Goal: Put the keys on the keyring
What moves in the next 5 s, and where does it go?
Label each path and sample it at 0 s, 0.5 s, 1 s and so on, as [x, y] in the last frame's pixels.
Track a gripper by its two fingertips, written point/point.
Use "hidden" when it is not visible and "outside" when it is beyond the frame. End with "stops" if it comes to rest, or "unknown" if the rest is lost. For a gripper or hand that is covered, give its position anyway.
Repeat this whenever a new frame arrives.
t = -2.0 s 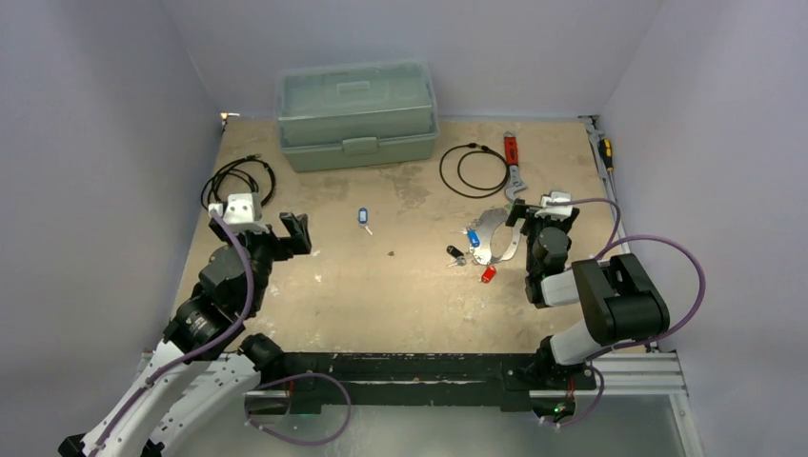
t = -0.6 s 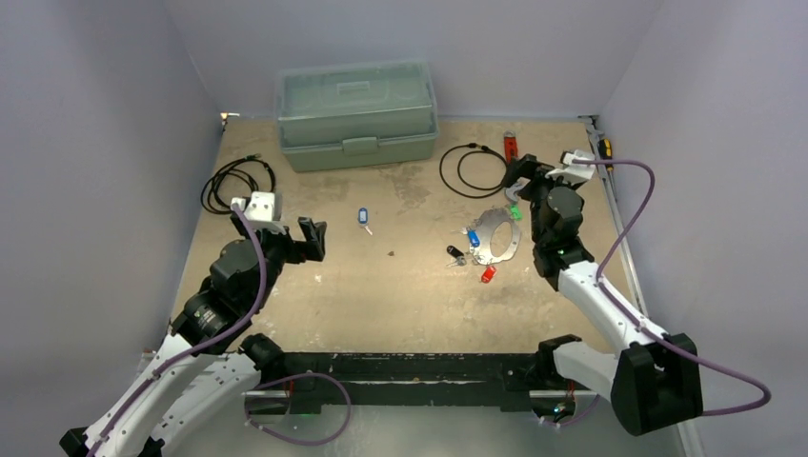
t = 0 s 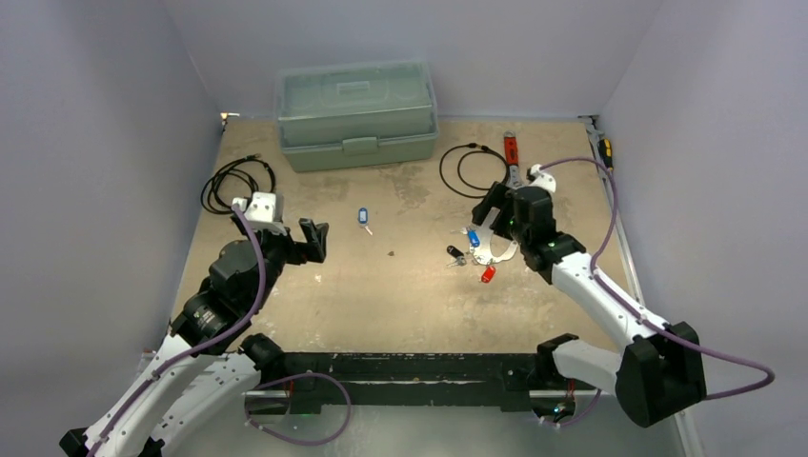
metal keyring plate with tagged keys: [494, 237] [494, 237] [494, 237] [494, 237] [494, 237] [495, 237] [496, 237] [491, 236] [482, 237] [471, 246] [450, 262]
robot's left gripper: [282, 218]/[326, 223] [284, 218]/[327, 224] [285, 218]/[327, 224] [285, 218]/[327, 225] [286, 218]/[328, 225] [286, 218]/[329, 225] [286, 218]/[328, 225] [287, 217]/[329, 223] [290, 217]/[331, 225] [315, 218]/[350, 231] [343, 227]/[368, 246]
robot's right gripper: [475, 209]/[506, 221] [465, 242]/[479, 248] [470, 246]/[478, 250] [472, 253]/[479, 257] [476, 255]/[480, 256] [477, 253]/[480, 255] [475, 250]/[475, 250] [473, 252]/[473, 252] [465, 250]/[465, 250] [456, 242]/[456, 242] [442, 246]/[442, 246]

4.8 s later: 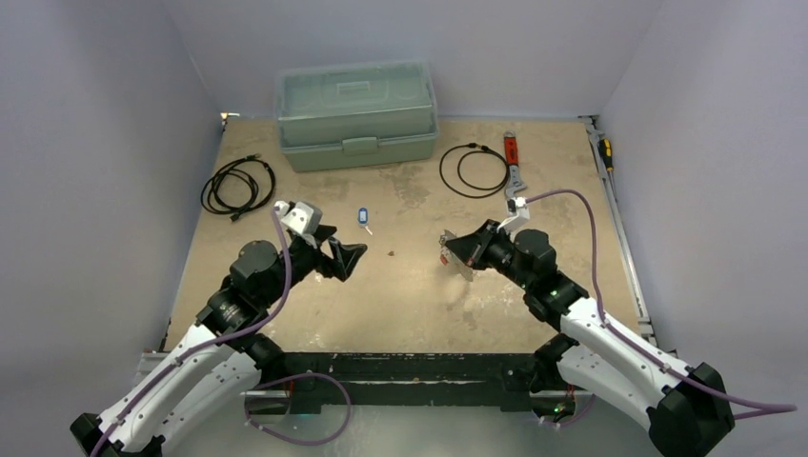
metal keyring plate with tagged keys: [458, 256] [432, 274] [432, 277] [415, 290] [405, 300] [404, 307] [404, 310] [398, 305] [393, 301] [387, 295] [383, 282]
robot's left gripper: [337, 227]/[365, 244] [355, 231]/[375, 254] [365, 237]/[380, 260] [374, 246]/[384, 272] [384, 261]/[390, 292] [387, 271]/[390, 300] [390, 284]/[391, 295] [391, 291]/[391, 302] [388, 299]/[388, 301] [383, 286]/[384, 288] [380, 273]/[380, 275]
robot's right gripper: [447, 242]/[447, 242] [435, 248]/[435, 248] [427, 253]/[427, 253] [411, 271]/[411, 271] [396, 279]/[396, 279] [392, 290]/[392, 290] [389, 295]/[389, 295] [386, 297]/[386, 297] [383, 296]/[384, 289] [386, 279]/[391, 249] [378, 283]/[380, 262]

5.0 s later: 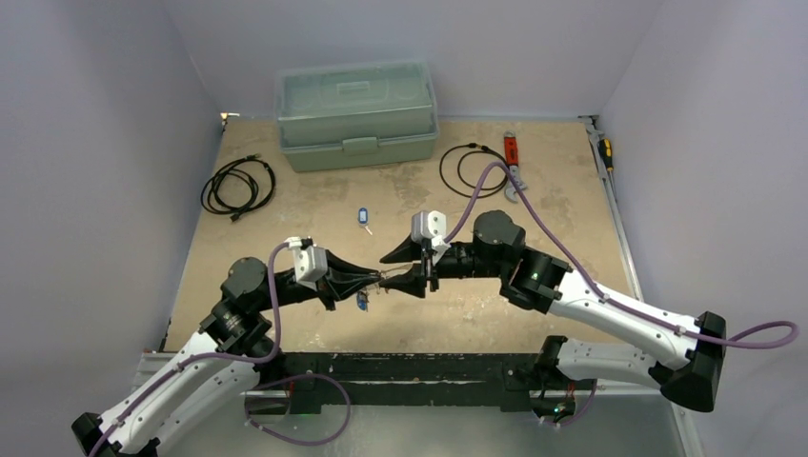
metal keyring plate with tagged keys: [383, 282] [382, 274] [376, 272] [375, 274] [374, 276] [373, 279] [377, 283] [388, 289] stops
robot's left gripper: [379, 273]/[380, 275] [374, 261]/[375, 263] [369, 255]/[370, 256] [372, 260]/[373, 262] [372, 262]/[373, 263] [372, 262]/[373, 264] [369, 255]/[376, 273] [363, 251]/[370, 269] [379, 266]/[382, 280] [386, 274]/[386, 282] [386, 278]/[386, 284]
robot's right gripper: [379, 282]/[379, 262] [376, 276]/[377, 255] [377, 273]/[378, 256] [368, 268]/[368, 254] [366, 264]/[367, 253] [366, 261]/[366, 259] [369, 262]/[369, 262] [384, 264]/[384, 264] [387, 272]/[387, 272] stops

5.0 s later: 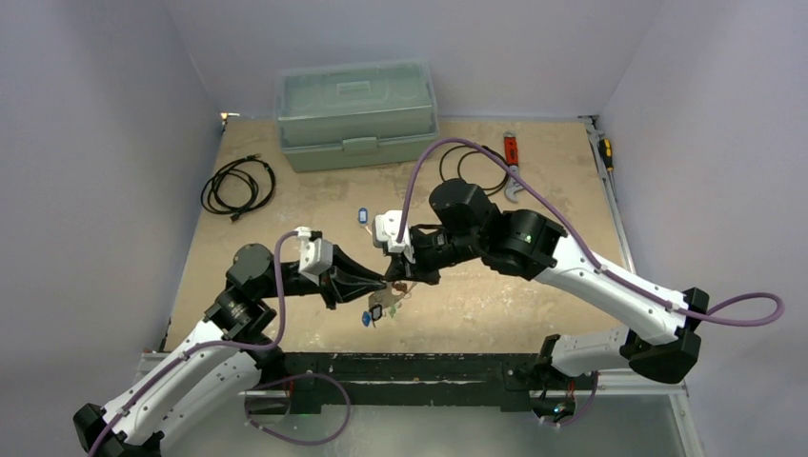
metal keyring plate with tagged keys: [390, 294] [397, 295] [392, 300] [401, 300] [391, 300] [376, 300] stops
robot's right gripper: [385, 277]/[385, 277] [385, 279]/[385, 279] [383, 281]/[383, 281] [376, 281]/[376, 281] [374, 278]/[372, 251] [380, 290]/[379, 273] [375, 285]/[376, 271] [375, 301]/[376, 284] [378, 298]/[380, 278] [377, 291]/[378, 275] [375, 286]/[376, 277]

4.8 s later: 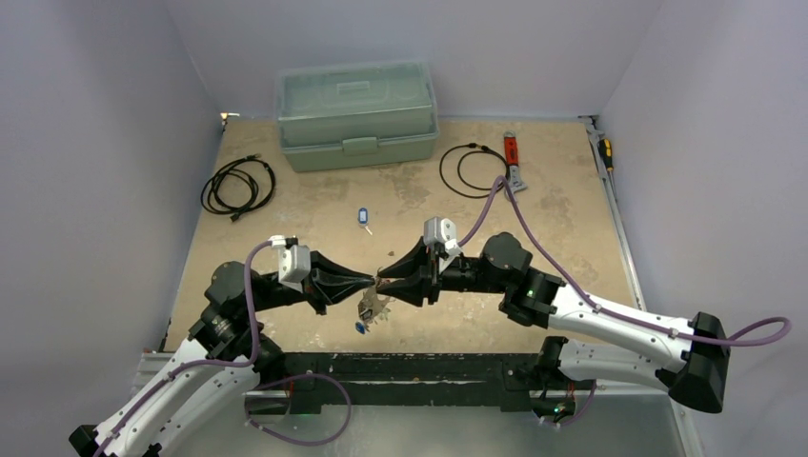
metal keyring plate with tagged keys: [374, 302] [367, 300] [369, 293] [373, 294] [381, 285] [385, 278] [378, 271] [369, 266] [360, 268] [355, 271] [371, 274]
robot's left gripper: [374, 277]/[374, 279] [374, 277]/[374, 279] [369, 254]/[378, 298] [371, 257]/[378, 294] [380, 268]/[382, 285] [381, 270]/[381, 273] [372, 254]/[373, 258] [366, 250]/[368, 252] [364, 250]/[366, 252] [360, 248]/[362, 250] [362, 250]/[369, 260]
robot's right gripper: [376, 288]/[377, 275] [374, 283]/[375, 282] [374, 284]/[374, 284] [379, 276]/[379, 276] [383, 272]/[383, 272] [384, 261]/[384, 261] [375, 244]/[375, 244] [370, 239]/[370, 239] [368, 240]/[368, 240] [366, 247]/[366, 247] [375, 250]/[375, 250]

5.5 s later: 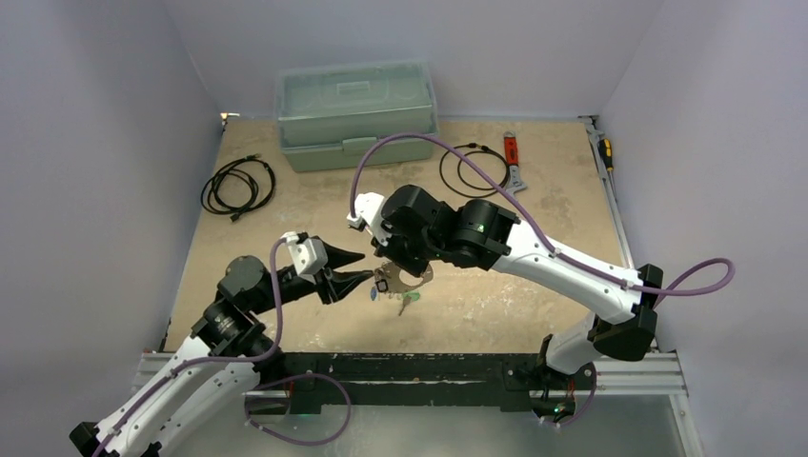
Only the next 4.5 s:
metal keyring plate with tagged keys: [403, 278] [394, 290] [395, 299] [396, 307] [389, 317] [388, 317] [389, 320] [383, 317] [376, 313] [370, 309]
robot's left gripper: [366, 256]/[372, 270] [378, 266]/[382, 279] [382, 282]/[383, 291] [384, 290]/[384, 299] [381, 281]/[382, 294] [385, 290]/[385, 297] [384, 295]/[384, 297] [375, 291]/[376, 293] [367, 289]/[368, 292] [365, 290]/[365, 292]
robot's right gripper: [396, 259]/[396, 259] [396, 268]/[396, 268] [389, 282]/[389, 282] [390, 287]/[390, 287] [388, 293]/[388, 293] [387, 292]/[387, 292] [385, 293]/[385, 293] [388, 288]/[392, 265] [382, 295]/[384, 282] [373, 290]/[375, 279]

